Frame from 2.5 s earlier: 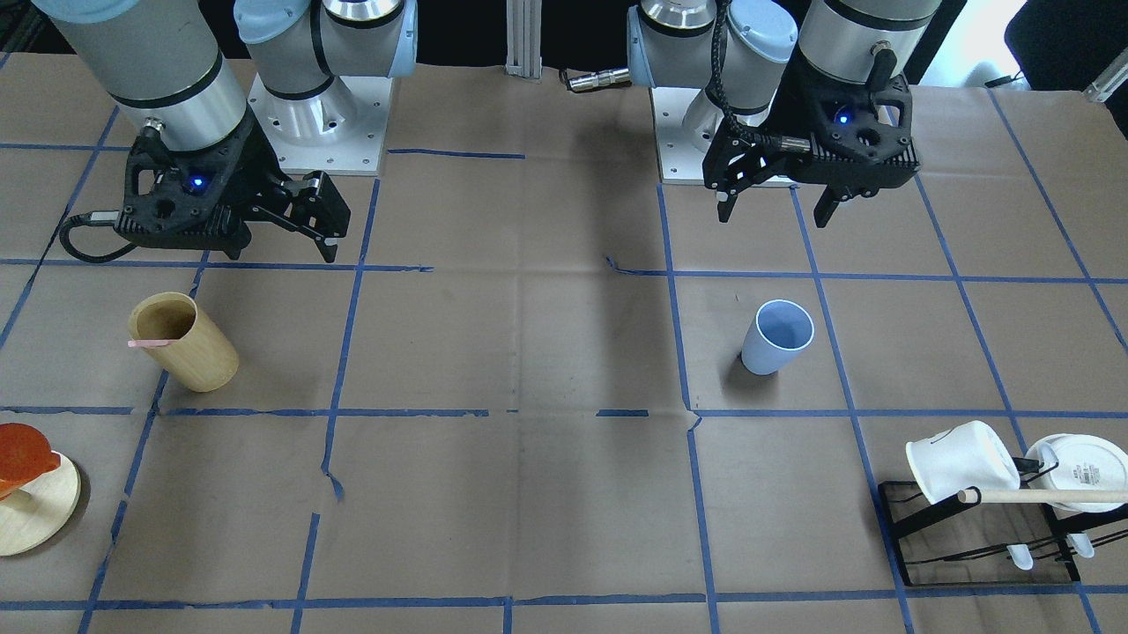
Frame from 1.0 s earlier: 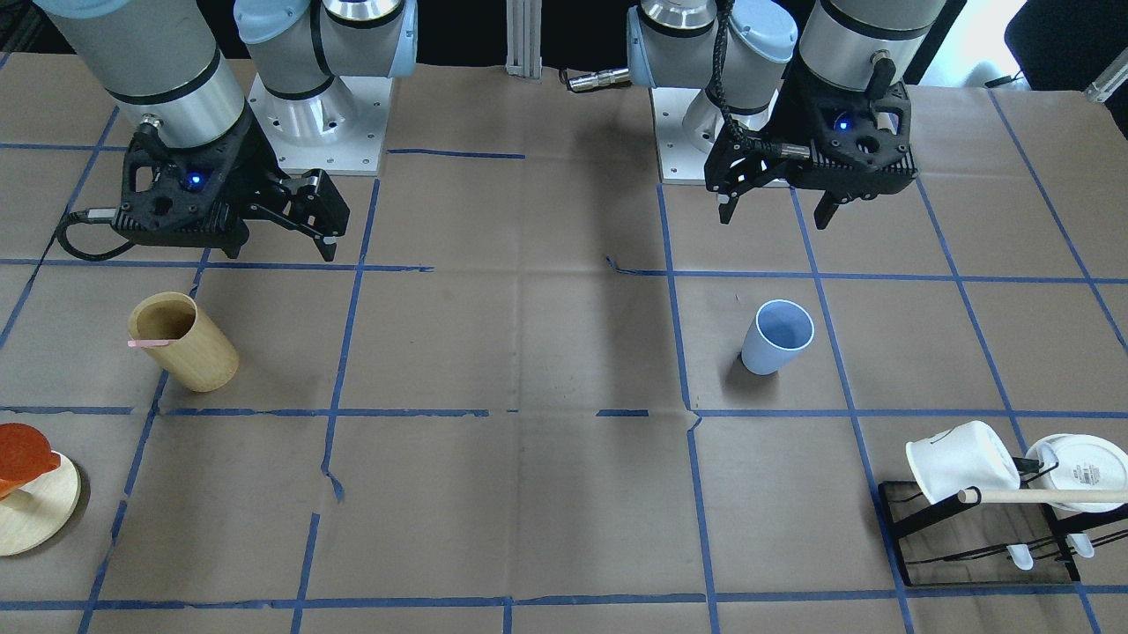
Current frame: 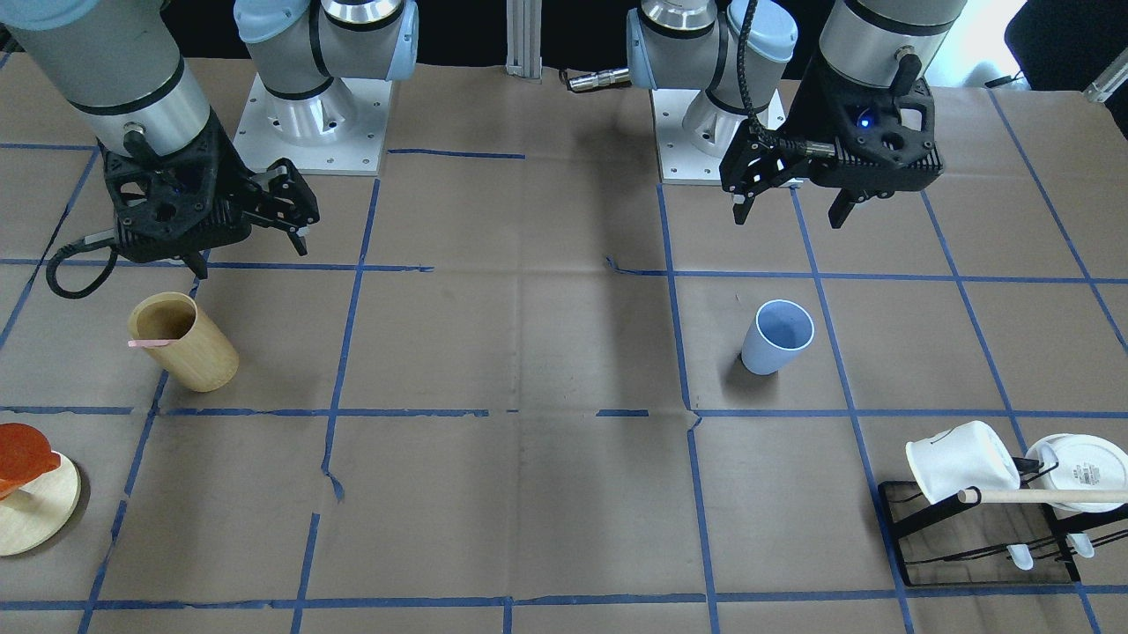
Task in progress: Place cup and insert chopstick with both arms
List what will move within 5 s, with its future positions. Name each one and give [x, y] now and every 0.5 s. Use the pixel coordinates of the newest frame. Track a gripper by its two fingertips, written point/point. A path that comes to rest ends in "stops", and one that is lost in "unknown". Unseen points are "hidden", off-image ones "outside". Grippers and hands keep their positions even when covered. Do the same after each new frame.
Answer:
light blue cup: [775, 336] [775, 336] [775, 336] [775, 336] [775, 336] [775, 336] [762, 340] [702, 356] [642, 372] [589, 380] [540, 384]
pink chopstick: [171, 349] [171, 349] [171, 349] [171, 349] [171, 349] [171, 349] [171, 349] [171, 348] [171, 347] [148, 341] [109, 331]
robot's left gripper: [828, 223]/[741, 219] [829, 227]/[742, 223] [856, 259]/[779, 259] [849, 308]/[781, 308] [838, 322]/[777, 324] [835, 329]/[781, 332] [808, 338]/[796, 338] [798, 344]/[795, 345] [705, 360]/[702, 361] [567, 364]/[564, 365] [534, 372]/[530, 374]
robot's right gripper: [296, 249]/[206, 271] [195, 266]/[104, 295] [154, 324]/[62, 340] [165, 345]/[77, 353] [176, 337]/[95, 346] [174, 336]/[104, 344] [158, 342]/[126, 345] [158, 343]/[129, 346] [147, 343]/[140, 344] [132, 343]/[123, 343] [70, 317]/[60, 318]

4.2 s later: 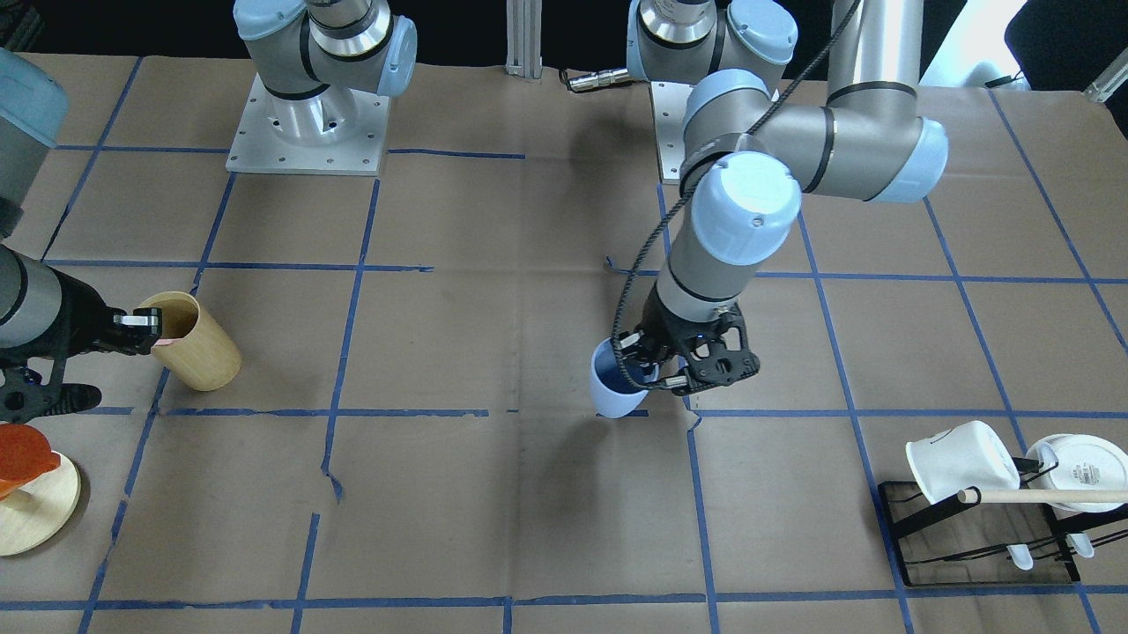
light blue cup: [619, 379] [570, 382] [521, 385] [506, 386] stops
pink chopstick: [171, 347] [133, 337] [95, 327] [170, 326] [298, 328] [425, 331] [471, 353] [495, 379] [487, 388] stops
robot's left gripper: [646, 365]/[643, 366] [545, 369]/[542, 371] [539, 371]/[525, 376] [574, 352]/[511, 370] [680, 283]/[594, 285] [771, 254]/[679, 247] [780, 230]/[694, 225] [784, 223]/[698, 219] [783, 222]/[697, 218] [783, 218]/[697, 214] [779, 200]/[695, 197]
robot's right gripper: [145, 344]/[137, 344] [115, 336]/[106, 336] [39, 310]/[28, 310] [79, 301]/[68, 301] [274, 293]/[263, 293] [425, 297]/[416, 297] [462, 338]/[453, 338] [477, 353]/[469, 353] [489, 358]/[458, 358] [480, 346]/[396, 346] [360, 291]/[271, 286]

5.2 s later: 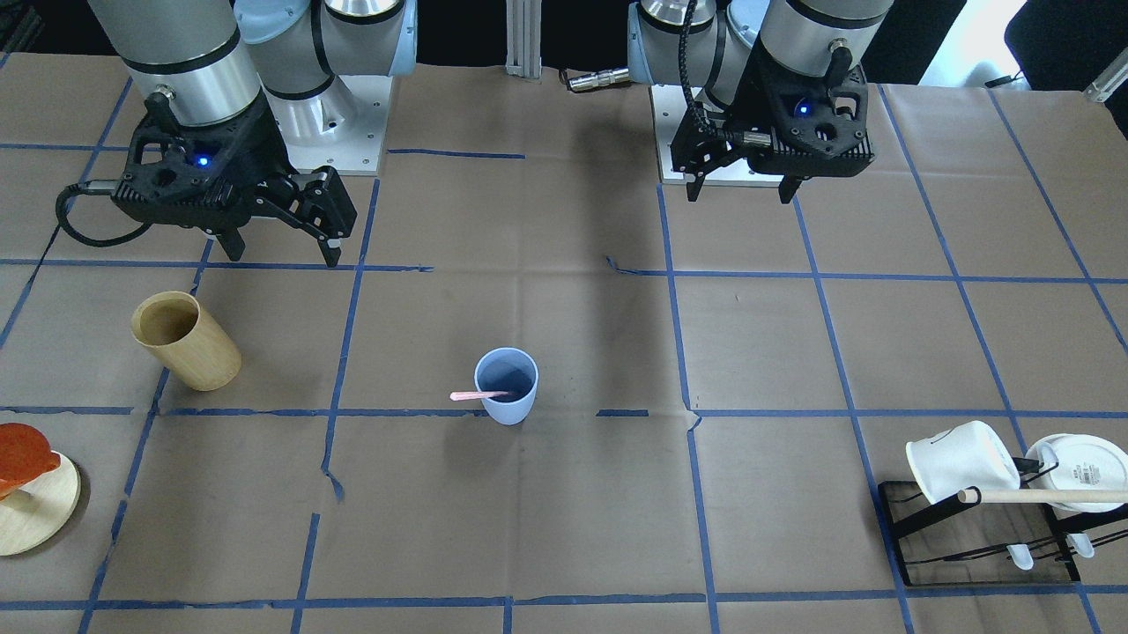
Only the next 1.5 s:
robot's right gripper: [333, 263]/[246, 257] [327, 234]/[242, 227] [339, 223]/[257, 216] [339, 223]/[256, 216]

